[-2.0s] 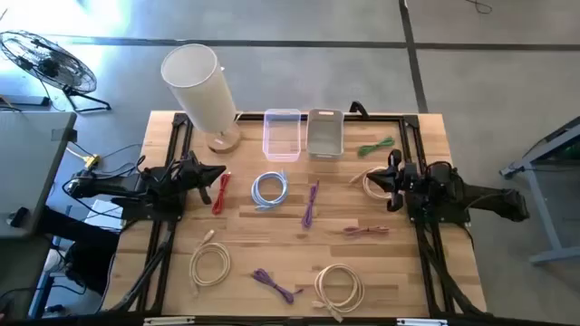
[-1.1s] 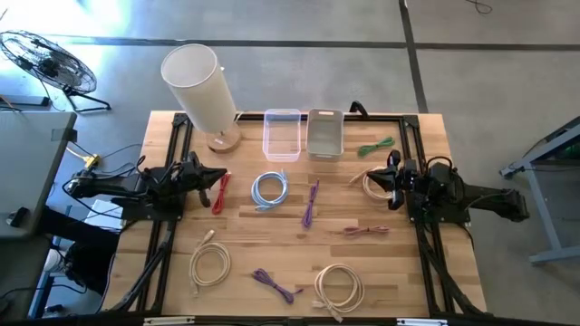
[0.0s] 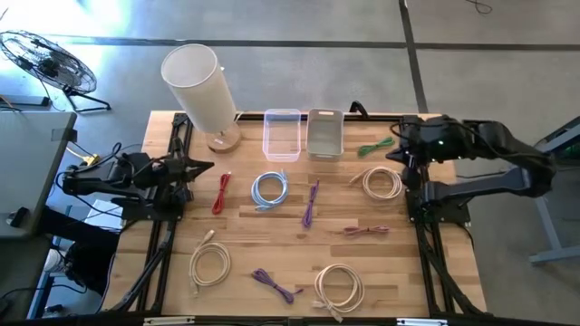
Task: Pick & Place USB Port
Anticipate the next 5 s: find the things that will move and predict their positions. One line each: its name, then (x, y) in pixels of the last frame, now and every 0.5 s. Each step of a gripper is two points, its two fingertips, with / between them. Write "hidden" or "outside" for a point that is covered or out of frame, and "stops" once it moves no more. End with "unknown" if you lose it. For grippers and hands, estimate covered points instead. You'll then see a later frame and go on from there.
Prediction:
beige coiled cable: (380, 183) (380, 183) (380, 183) (380, 183) (380, 183) (380, 183) (380, 183) (379, 182) (372, 173) (349, 149) (325, 127)
robot's right gripper: (385, 158)/(385, 158) (385, 170)/(386, 163) (384, 192)/(385, 181) (381, 201)/(382, 190) (371, 203)/(373, 193) (374, 196)/(378, 186) (369, 201)/(372, 191) (372, 195)/(372, 193) (372, 189)/(372, 187) (339, 160)/(339, 158) (318, 138)/(318, 137)

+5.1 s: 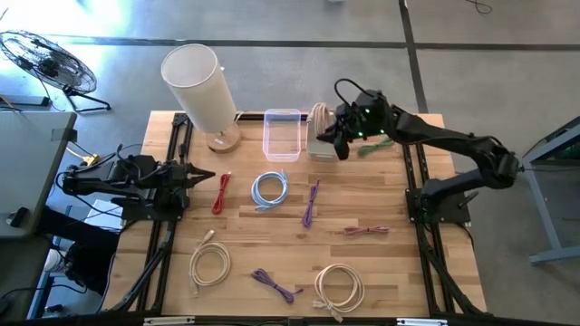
beige coiled cable: (320, 122) (319, 126) (318, 129) (320, 130) (320, 131) (319, 132) (319, 134) (320, 137) stops
robot's right gripper: (316, 137)/(316, 136) (311, 138)/(311, 137) (310, 138)/(310, 137) (310, 137)/(310, 137) (311, 139)/(311, 139) (310, 141)/(311, 141) (309, 140)/(310, 140) (305, 143)/(309, 139) (305, 126)/(307, 118) (352, 128)/(355, 115) (370, 137)/(371, 124)

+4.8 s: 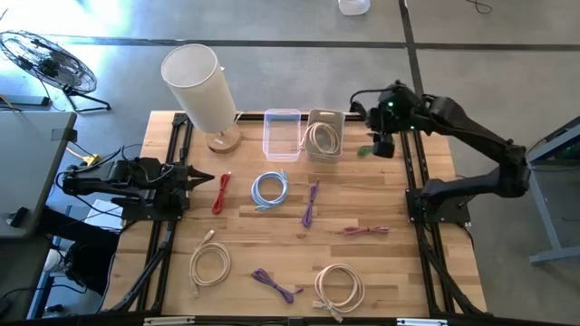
green bundled cable: (375, 146) (375, 146) (375, 146) (375, 146) (375, 146) (376, 145) (376, 145) (377, 145) (378, 144) (354, 151) (342, 167)
robot's left gripper: (215, 178)/(215, 178) (215, 177)/(215, 177) (215, 179)/(215, 179) (215, 179)/(215, 179) (215, 179)/(215, 179) (215, 179)/(215, 179) (215, 178)/(215, 178) (215, 178)/(215, 178) (216, 179)/(216, 179) (217, 167)/(217, 167) (245, 184)/(244, 190)
robot's right gripper: (368, 135)/(370, 122) (366, 145)/(366, 133) (374, 148)/(372, 137) (372, 150)/(370, 140) (367, 151)/(367, 141) (374, 160)/(373, 151) (368, 155)/(369, 148) (370, 146)/(370, 146) (369, 142)/(369, 142) (350, 149)/(350, 149) (340, 165)/(340, 165)

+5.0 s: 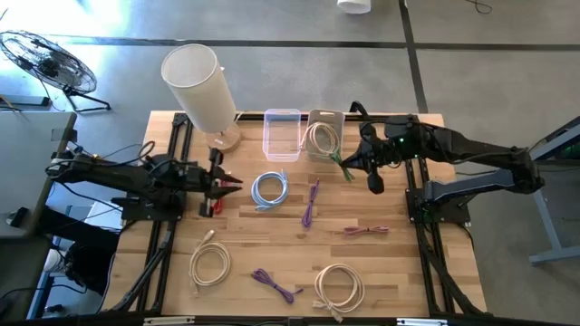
green bundled cable: (342, 167) (335, 176) (328, 186) (324, 190) (322, 191) (306, 188) (292, 188) (289, 185) (289, 181) (289, 179) (290, 164)
robot's left gripper: (245, 184)/(244, 190) (265, 181)/(263, 191) (290, 178)/(287, 186) (299, 179)/(296, 187) (299, 177)/(294, 191) (299, 185)/(293, 198) (299, 186)/(292, 199) (300, 181)/(295, 195) (299, 185)/(298, 187) (298, 188)/(298, 189) (295, 175)/(295, 176)
robot's right gripper: (340, 165)/(340, 165) (333, 175)/(333, 175) (331, 185)/(331, 185) (326, 193)/(326, 193) (325, 192)/(325, 192) (307, 189)/(307, 189) (292, 190)/(292, 190) (291, 187)/(291, 187) (291, 181)/(291, 181) (297, 177)/(292, 167) (330, 167)/(326, 155)

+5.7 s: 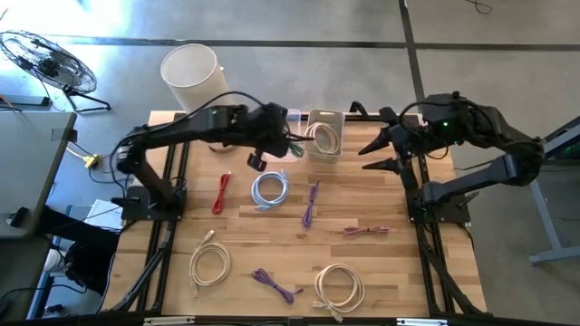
robot's left gripper: (283, 139)/(282, 139) (278, 141)/(278, 142) (282, 139)/(281, 139) (280, 128)/(280, 128) (282, 128)/(281, 129) (283, 126)/(283, 126) (282, 127)/(281, 128) (282, 127)/(281, 128) (283, 119)/(274, 123) (278, 135)/(269, 140) (271, 177)/(264, 187)
robot's right gripper: (361, 167)/(358, 155) (362, 170)/(359, 158) (362, 170)/(359, 158) (364, 172)/(361, 160) (364, 172)/(361, 160) (362, 172)/(359, 161) (359, 175)/(356, 164) (361, 182)/(357, 171) (362, 189)/(358, 178) (365, 195)/(360, 184) (365, 196)/(360, 184)

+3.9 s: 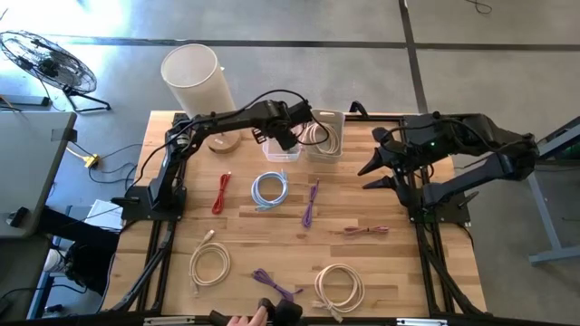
robot's left gripper: (283, 122)/(275, 126) (281, 130)/(272, 134) (271, 171)/(264, 180) (273, 190)/(266, 199) (266, 195)/(262, 205) (269, 197)/(264, 205) (271, 194)/(267, 202) (273, 194)/(271, 204) (272, 195)/(273, 204) (270, 198)/(270, 208) (265, 204)/(264, 209)
robot's right gripper: (362, 188)/(358, 176) (364, 194)/(360, 182) (365, 196)/(360, 184) (366, 197)/(360, 185) (372, 207)/(366, 195) (375, 212)/(368, 200) (375, 211)/(368, 200) (373, 208)/(367, 197) (372, 208)/(366, 197) (375, 215)/(369, 203) (375, 217)/(369, 205)

